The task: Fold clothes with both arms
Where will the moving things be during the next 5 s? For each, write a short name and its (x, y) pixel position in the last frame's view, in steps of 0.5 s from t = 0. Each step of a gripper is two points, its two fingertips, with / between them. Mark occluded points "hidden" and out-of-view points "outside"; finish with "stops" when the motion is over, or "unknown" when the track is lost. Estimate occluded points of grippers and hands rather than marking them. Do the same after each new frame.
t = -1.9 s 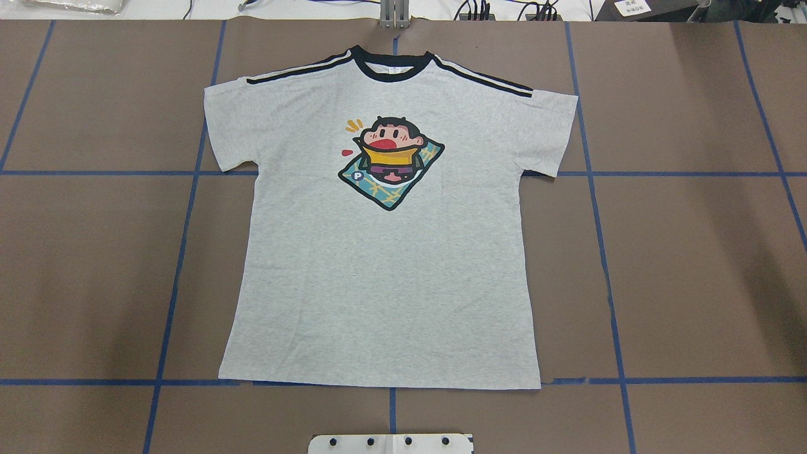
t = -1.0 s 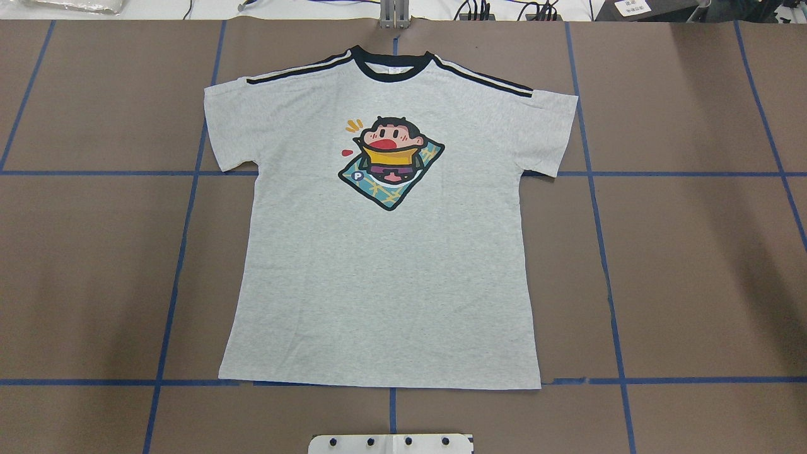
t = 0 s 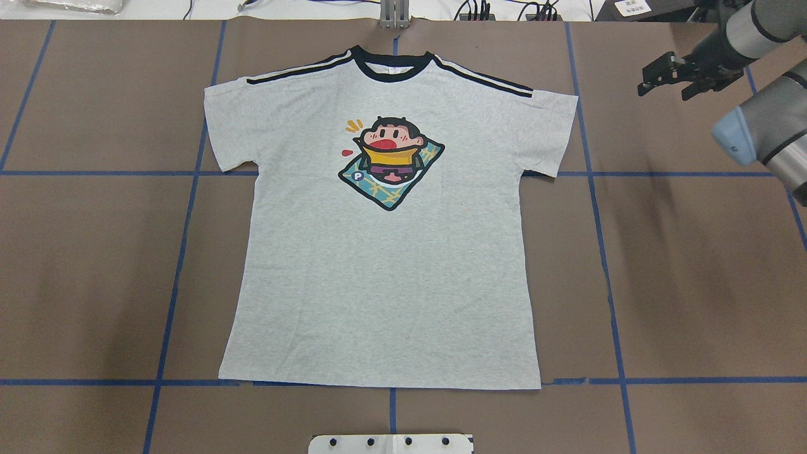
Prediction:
robot's right gripper: (638, 93)/(679, 97) (587, 86)/(626, 88) (564, 90)/(601, 92) (559, 91)/(592, 93) (562, 92)/(591, 94) (562, 95)/(588, 96) (562, 98)/(584, 99) (568, 96)/(569, 96) (549, 89)/(549, 89) (493, 88)/(493, 88) (464, 83)/(464, 83)

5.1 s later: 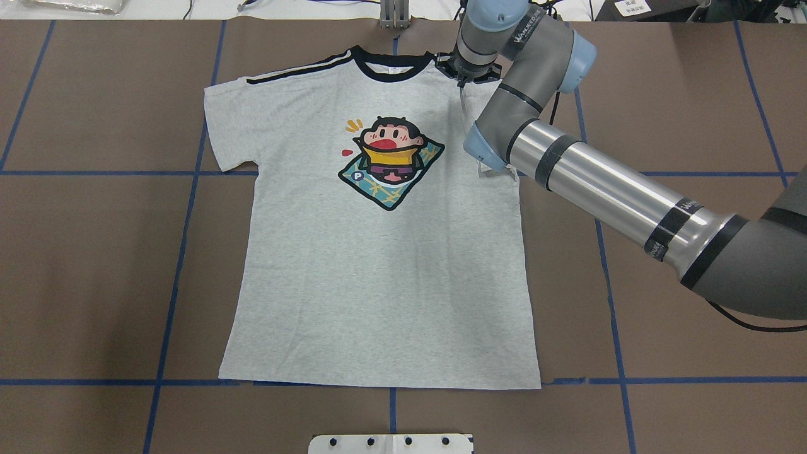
robot's left gripper: outside outside outside outside (73, 95)/(113, 93) (146, 92)/(183, 85) (177, 90)/(206, 84) (192, 91)/(217, 86) (198, 96)/(219, 92) (207, 95)/(216, 93) (220, 88)/(221, 88)
robot's right gripper: (460, 83)/(460, 83) (461, 82)/(461, 82) (453, 76)/(472, 80) (453, 67)/(493, 77) (479, 87)/(520, 97) (498, 101)/(538, 111) (505, 108)/(545, 118) (506, 109)/(545, 119) (507, 99)/(547, 110) stops

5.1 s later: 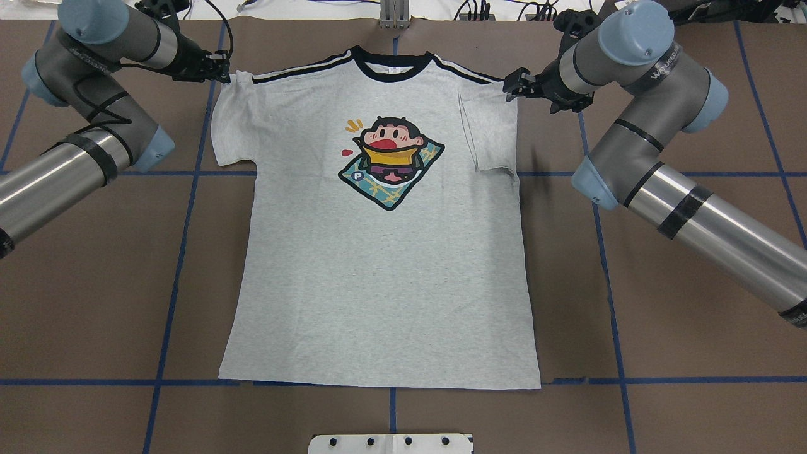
robot's left gripper: (230, 81)/(230, 80) (274, 80)/(275, 80) (311, 86)/(312, 86) (313, 91)/(330, 85) (322, 99)/(342, 91) (297, 138)/(322, 130) (258, 172)/(284, 164) (249, 182)/(275, 173) stops
robot's right gripper: (509, 98)/(549, 109) (508, 98)/(548, 109) (508, 98)/(548, 109) (508, 98)/(548, 110) (516, 109)/(556, 121) (507, 168)/(548, 190) (495, 280)/(536, 310) (502, 353)/(543, 383) (514, 365)/(552, 395) stops

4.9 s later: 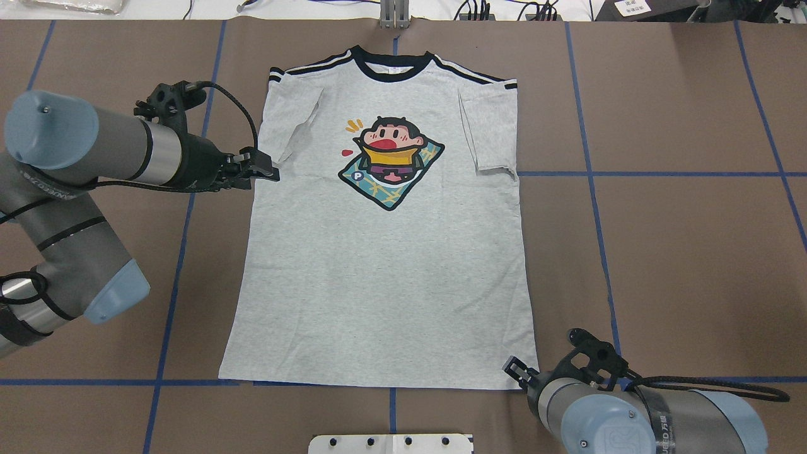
grey cartoon print T-shirt: (386, 230) (386, 230) (386, 230) (386, 230) (387, 231) (388, 232) (388, 232) (388, 232) (390, 234) (393, 239) (400, 258)
robot's left gripper: (252, 184)/(279, 176) (253, 186)/(280, 178) (254, 186)/(280, 178) (264, 214)/(290, 206) (230, 300)/(269, 287) (215, 357)/(258, 342) (219, 380)/(257, 367) (223, 380)/(252, 370) (239, 374)/(240, 374) (243, 383)/(244, 382) (248, 405)/(250, 404)
robot's right gripper: (516, 370)/(546, 394) (518, 372)/(546, 393) (527, 379)/(535, 386) (530, 385)/(531, 386) (537, 385)/(538, 386) (539, 386)/(540, 387) (539, 386)/(540, 387) (539, 386)/(540, 387) (538, 386)/(540, 387) (543, 388)/(544, 389) (561, 411)/(562, 412)

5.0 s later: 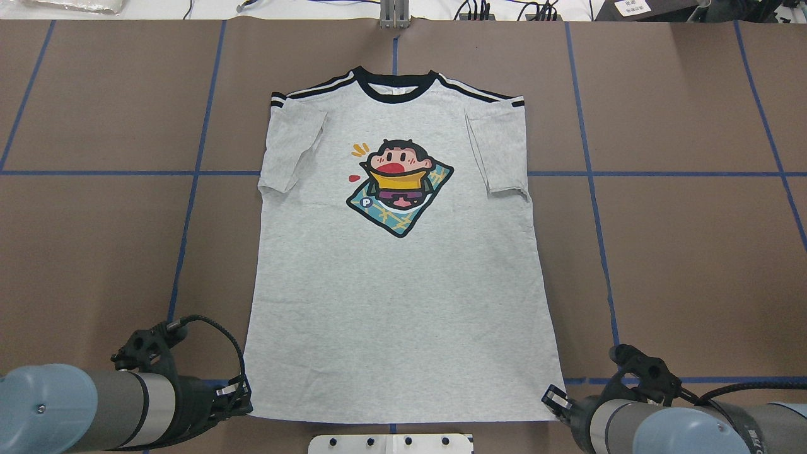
grey cartoon print T-shirt: (400, 259) (400, 253) (400, 220) (399, 190) (398, 173) (397, 164) stops
robot's left gripper: (249, 405)/(250, 404) (255, 392)/(256, 392) (260, 273)/(261, 272) (264, 170)/(265, 169) (261, 122)/(262, 122) (268, 106)/(270, 106) (269, 105)/(270, 104) (270, 105)/(271, 104) (269, 103)/(270, 103) (257, 97)/(271, 92) (253, 88)/(272, 81)
robot's right gripper: (561, 412)/(562, 413) (561, 385)/(562, 386) (554, 287)/(555, 288) (543, 192)/(544, 192) (543, 129)/(544, 130) (532, 104)/(533, 105) (526, 101)/(527, 102) (524, 98)/(524, 99) (524, 97)/(525, 97) (514, 90)/(529, 99) (514, 111)/(534, 124)

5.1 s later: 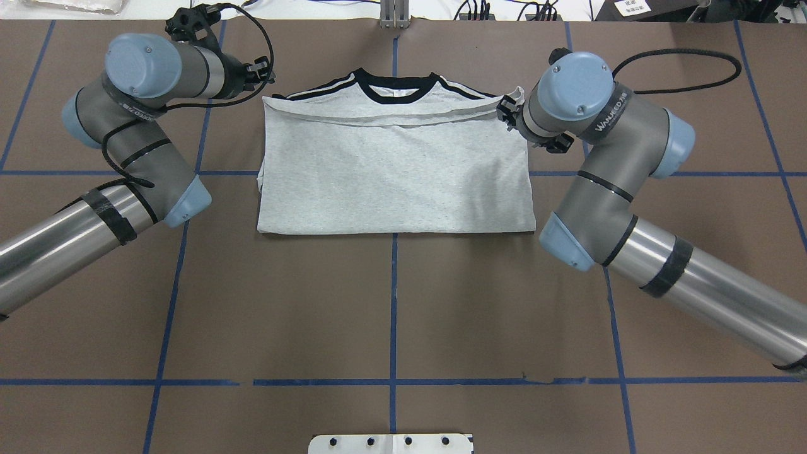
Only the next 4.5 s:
grey cartoon print T-shirt: (396, 159) (396, 159) (396, 159) (396, 159) (395, 160) (405, 182) (445, 257) (485, 332) (496, 351) (497, 352)
robot's left gripper: (254, 86)/(272, 79) (253, 86)/(272, 78) (253, 86)/(271, 79) (253, 87)/(271, 79) (253, 87)/(271, 79) (255, 83)/(273, 76) (261, 78)/(279, 71) (277, 99)/(295, 88) (287, 159)/(306, 143) (305, 251)/(329, 231)
robot's right gripper: (512, 129)/(533, 142) (509, 176)/(535, 195) (512, 201)/(537, 220) (518, 208)/(542, 227) (523, 216)/(530, 220) (538, 231)/(539, 232) (584, 337)/(586, 338) outside outside (521, 263)/(563, 301)

